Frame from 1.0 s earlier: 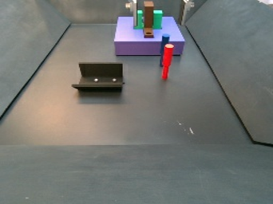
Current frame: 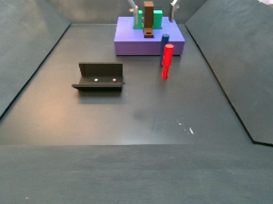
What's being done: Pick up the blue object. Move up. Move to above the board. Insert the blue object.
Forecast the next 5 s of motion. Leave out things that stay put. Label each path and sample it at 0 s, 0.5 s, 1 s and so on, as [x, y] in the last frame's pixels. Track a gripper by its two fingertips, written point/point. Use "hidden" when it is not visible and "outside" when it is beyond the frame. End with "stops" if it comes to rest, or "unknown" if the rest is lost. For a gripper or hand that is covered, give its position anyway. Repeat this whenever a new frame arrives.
blue cylindrical peg: [164, 50] [164, 50] [164, 50] [164, 50] [164, 50] [164, 50] [167, 49] [168, 49] [168, 48] [169, 36] [174, 10]
gripper: [137, 23]/[169, 21] [142, 32]/[171, 30] [149, 36]/[177, 34] [153, 41]/[181, 41] [154, 46]/[181, 45] [154, 47]/[181, 46] [161, 46]/[174, 46] [160, 45]/[173, 45] [161, 45]/[173, 44] [161, 34]/[174, 34] outside

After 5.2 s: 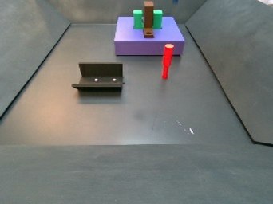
blue cylindrical peg: [176, 0] hidden hidden hidden hidden hidden [147, 0] stops

